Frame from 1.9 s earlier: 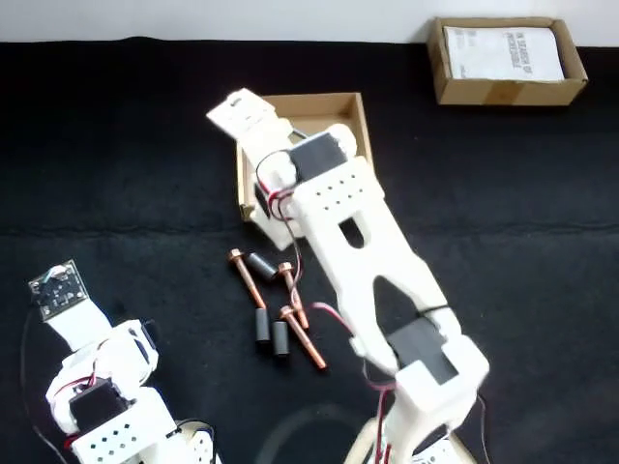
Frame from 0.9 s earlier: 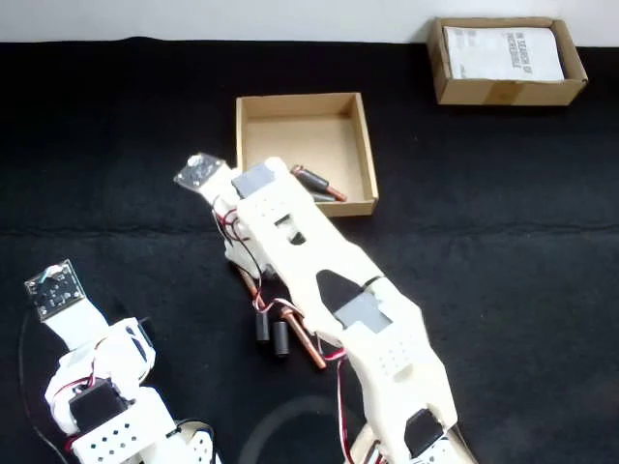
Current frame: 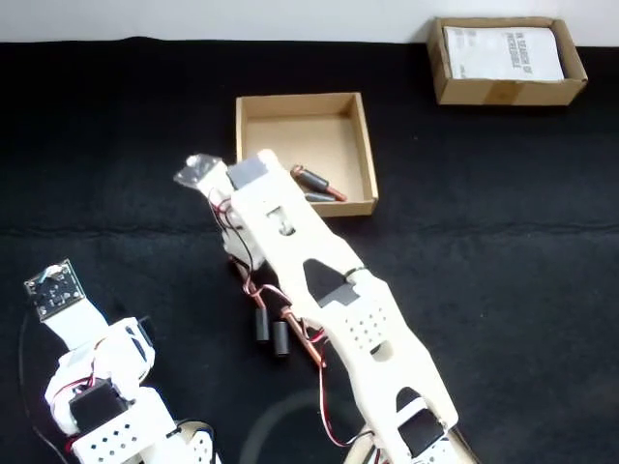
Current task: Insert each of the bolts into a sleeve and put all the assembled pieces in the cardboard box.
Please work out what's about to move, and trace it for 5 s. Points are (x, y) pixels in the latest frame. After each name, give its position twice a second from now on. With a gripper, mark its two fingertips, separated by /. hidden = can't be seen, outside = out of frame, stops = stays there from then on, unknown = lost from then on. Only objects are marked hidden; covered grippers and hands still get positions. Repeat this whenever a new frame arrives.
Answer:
black sleeve: hidden hidden (345, 261) (398, 290) (414, 303) (415, 306) (412, 299) (388, 272) (336, 246) (312, 251) (313, 251)
copper bolt: (248, 278) (248, 278) (248, 278) (248, 278) (248, 278) (249, 278) (240, 273) (228, 234) (233, 190) (275, 179) (309, 191)
left gripper: (142, 321)/(149, 318) (144, 304)/(151, 301) (137, 275)/(159, 271) (185, 295)/(230, 283) (211, 284)/(257, 273) (226, 271)/(256, 265) (231, 260)/(244, 257) (220, 219)/(235, 218) (224, 183)/(243, 184) (263, 163)/(287, 167) (297, 170)/(322, 177)
right gripper: (253, 268)/(267, 255) (277, 221)/(290, 209) (329, 259)/(345, 247) (391, 298)/(411, 289) (405, 312)/(427, 303) (406, 315)/(427, 306) (403, 307)/(424, 299) (379, 279)/(400, 272) (321, 248)/(347, 245) (299, 254)/(324, 248) (299, 254)/(324, 248)

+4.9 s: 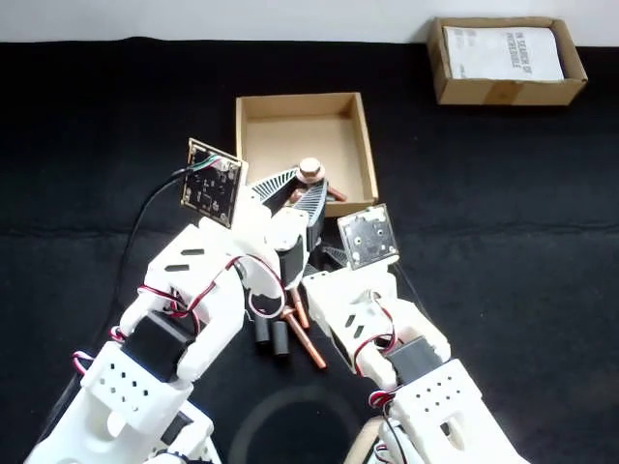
copper bolt: (309, 191) (307, 188) (304, 185) (309, 194) (312, 202) (316, 217) (318, 240) (322, 243) (330, 208) (338, 173) (344, 145)
left gripper: (298, 170)/(323, 178) (295, 168)/(320, 174) (291, 165)/(316, 171) (296, 175)/(322, 181) (299, 183)/(325, 189) (304, 198)/(331, 207) (295, 223)/(339, 241) (252, 233)/(318, 253) (218, 233)/(263, 246) (185, 232)/(209, 239) (159, 234)/(166, 235)
right gripper: (299, 254)/(324, 248) (299, 254)/(324, 246) (300, 253)/(324, 244) (301, 253)/(325, 244) (304, 253)/(327, 244) (308, 252)/(331, 244) (304, 252)/(328, 243) (308, 245)/(332, 238) (318, 213)/(341, 207) (329, 182)/(350, 177) (337, 156)/(358, 152)

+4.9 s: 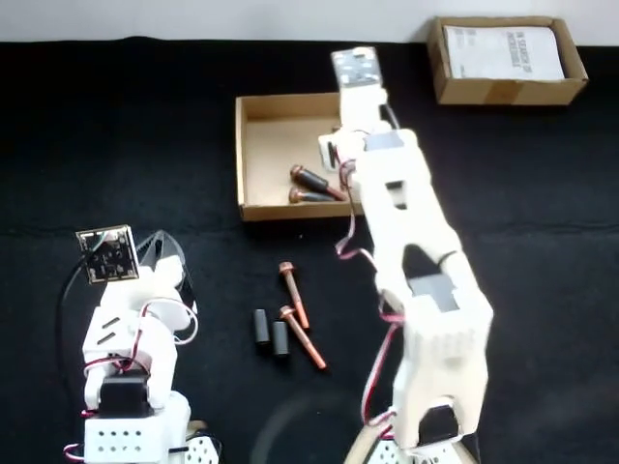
copper bolt: (344, 145) hidden hidden hidden hidden (350, 170) (350, 170) (350, 170) (350, 170) (350, 170) hidden
black sleeve: (261, 327) (261, 327) (261, 327) (261, 327) (261, 327) (261, 327) hidden hidden hidden hidden (328, 247)
left gripper: (159, 232)/(165, 233) (160, 240)/(166, 241) (161, 252)/(169, 254) (166, 287)/(178, 290) (150, 307)/(162, 308) (133, 314)/(142, 312) (132, 314)/(140, 313) (131, 315)/(139, 313) (131, 315)/(139, 313) (138, 304)/(149, 302) (166, 271)/(184, 270)
right gripper: (338, 157)/(358, 153) (333, 155)/(360, 147) (323, 165)/(355, 153) (293, 223)/(323, 208) (271, 289)/(297, 271) (260, 331)/(282, 313) (256, 330)/(276, 317) (251, 325)/(269, 316) (242, 303)/(259, 292) (259, 235)/(277, 224) (319, 255)/(341, 246)

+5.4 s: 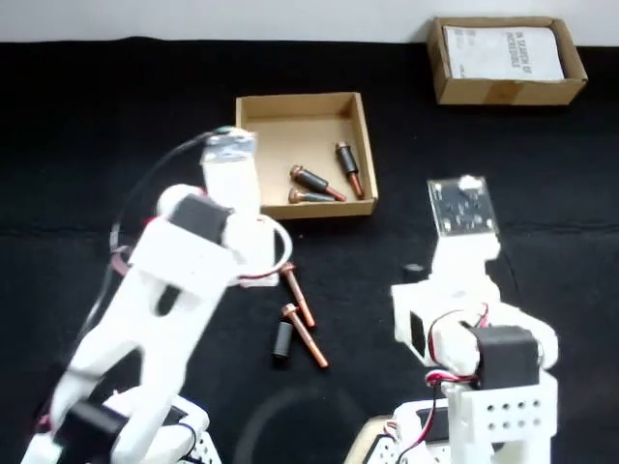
black sleeve: (415, 277) (428, 293) (435, 301) (436, 299) (436, 296) (436, 296) (435, 297) (422, 283) (399, 259) (376, 242) (359, 238)
copper bolt: (298, 294) (298, 294) (298, 294) (298, 294) (298, 295) (298, 295) (297, 295) (304, 262) (315, 208) (329, 167) (335, 160)
black sleeve: (282, 339) (282, 339) (282, 339) (282, 339) (282, 339) (282, 339) (282, 339) (267, 345) (244, 354) (230, 360) (230, 360)
copper bolt: (305, 335) (305, 335) (305, 335) (305, 335) (305, 335) (304, 336) (304, 336) (297, 340) (287, 346) (280, 350) (280, 350)
left gripper: (244, 274)/(272, 275) (262, 275)/(292, 273) (273, 277)/(304, 275) (275, 277)/(302, 281) (277, 278)/(301, 288) (279, 280)/(299, 289) (281, 282)/(298, 287) (290, 248)/(307, 250) (305, 190)/(322, 191) (321, 147)/(338, 147) (325, 144)/(346, 148)
right gripper: (403, 281)/(427, 278) (415, 299)/(440, 297) (423, 308)/(448, 306) (423, 306)/(448, 304) (424, 304)/(449, 302) (423, 303)/(448, 301) (423, 304)/(448, 302) (408, 288)/(434, 288) (385, 262)/(411, 262) (361, 243)/(387, 244) (343, 240)/(369, 238)

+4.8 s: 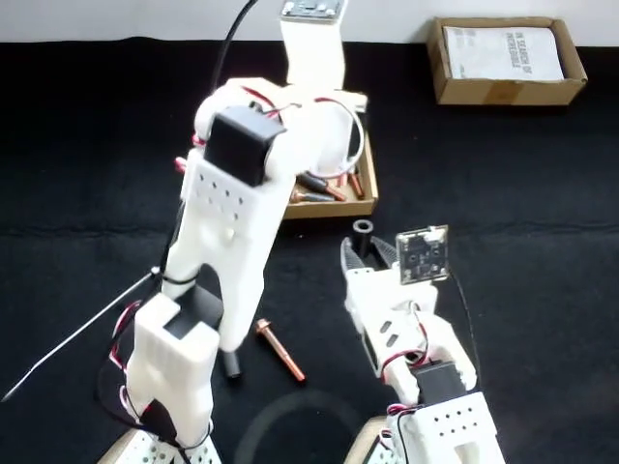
black sleeve: (362, 238) (354, 239) (345, 242) (343, 243) (343, 243) (341, 231) (338, 201) (335, 170) hidden hidden hidden
copper bolt: (339, 153) (330, 170) (338, 177) (346, 199) (344, 213) (340, 211) (338, 191) (335, 170) hidden hidden hidden
left gripper: (330, 134)/(349, 136) (318, 158)/(342, 165) (325, 162)/(351, 172) (334, 183)/(359, 194) (332, 196)/(357, 207) (306, 210)/(328, 219) (248, 230)/(263, 234) (190, 249)/(199, 249) (157, 263)/(165, 262) (132, 275)/(140, 274) (112, 287)/(121, 285)
right gripper: (346, 239)/(372, 238) (339, 241)/(365, 239) (329, 246)/(355, 241) (328, 247)/(353, 242) (328, 248)/(352, 243) (327, 237)/(351, 231) (324, 207)/(349, 200) (321, 178)/(347, 170) (321, 171)/(346, 162) (323, 171)/(345, 159) (322, 168)/(344, 155)

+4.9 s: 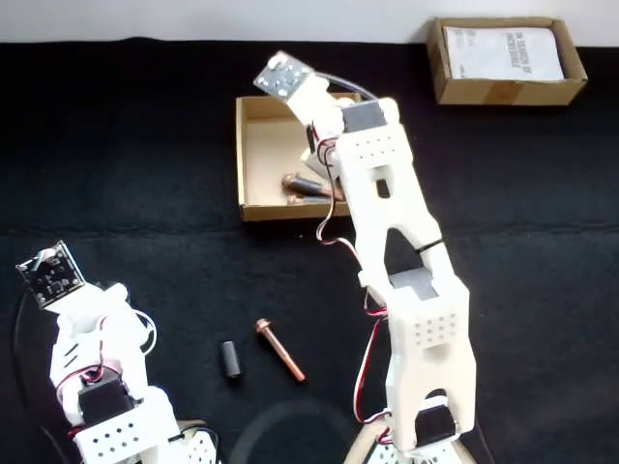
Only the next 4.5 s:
left gripper: (111, 285)/(120, 283) (115, 293)/(124, 291) (99, 308)/(107, 306) (77, 325)/(85, 322) (60, 338)/(68, 334) (59, 336)/(67, 332) (56, 338)/(64, 334) stops
right gripper: (324, 170)/(344, 158) (313, 158)/(344, 144) (287, 222)/(316, 204) (257, 306)/(281, 282) (230, 373)/(251, 346) (219, 375)/(239, 348) (219, 373)/(238, 347) (219, 370)/(238, 346) (221, 368)/(238, 351) (222, 366)/(239, 355)

